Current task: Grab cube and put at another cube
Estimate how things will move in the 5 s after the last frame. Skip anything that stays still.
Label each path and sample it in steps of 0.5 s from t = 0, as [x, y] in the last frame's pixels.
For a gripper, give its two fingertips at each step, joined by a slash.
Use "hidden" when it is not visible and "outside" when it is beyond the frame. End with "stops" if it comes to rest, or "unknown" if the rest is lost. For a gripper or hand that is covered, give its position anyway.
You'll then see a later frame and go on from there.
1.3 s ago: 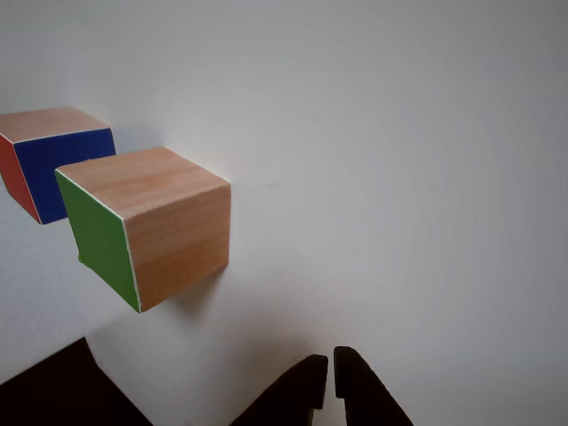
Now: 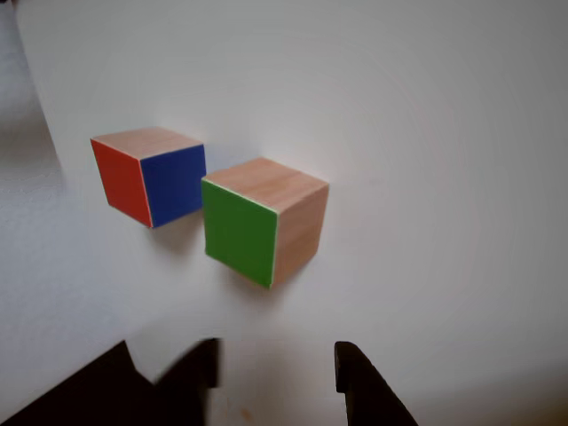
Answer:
wooden cube with green face: [264, 220] [248, 236] [207, 272] [216, 337] [211, 337] [223, 342] [238, 350] stops
black two-finger gripper: [215, 339]/[342, 343] [115, 354]/[342, 342] [64, 363]/[342, 342] [54, 367]/[342, 342] [77, 360]/[342, 342] [103, 355]/[342, 342] [122, 351]/[342, 342] stops

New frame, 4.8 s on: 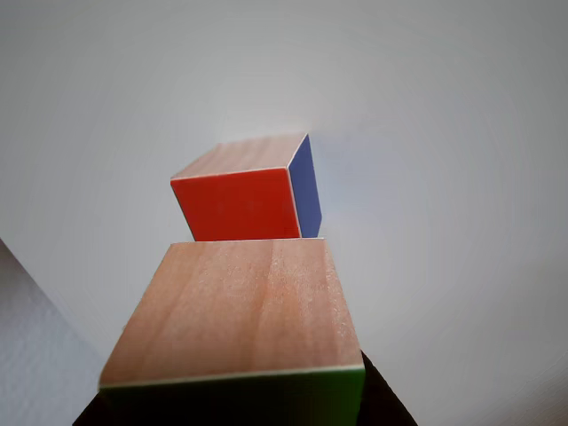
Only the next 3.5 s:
wooden cube with green face: [238, 350] [238, 350] [238, 350] [203, 313] [200, 218] [233, 149] [181, 212] [32, 221]
black two-finger gripper: [122, 351]/[342, 342] [122, 351]/[342, 342] [122, 351]/[342, 342] [92, 356]/[342, 341] [66, 361]/[342, 340] [89, 358]/[341, 342] [186, 349]/[341, 345] [302, 356]/[341, 347]

